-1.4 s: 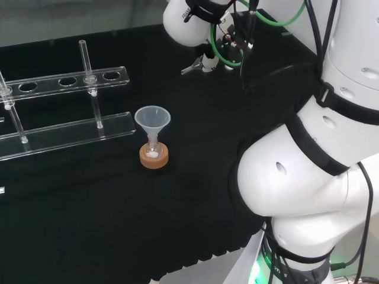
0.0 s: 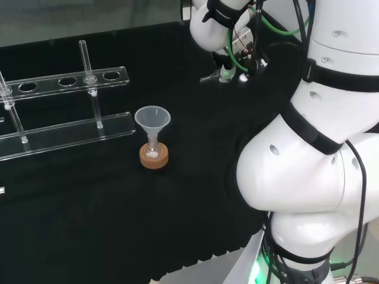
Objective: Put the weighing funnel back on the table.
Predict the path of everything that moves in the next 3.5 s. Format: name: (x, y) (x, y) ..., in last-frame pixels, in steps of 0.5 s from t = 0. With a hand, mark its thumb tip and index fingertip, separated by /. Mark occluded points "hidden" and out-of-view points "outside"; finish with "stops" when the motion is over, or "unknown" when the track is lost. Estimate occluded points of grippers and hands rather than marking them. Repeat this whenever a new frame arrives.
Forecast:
glass weighing funnel: (216, 76) (223, 82) (223, 94) (219, 102) (215, 109) (211, 116) stops
white robot hand: (223, 83)/(219, 70) (229, 90)/(225, 76) (228, 102)/(225, 88) (223, 111)/(221, 96) (218, 118)/(216, 103) (212, 125)/(211, 109) (205, 118)/(207, 95) (197, 110)/(203, 81)

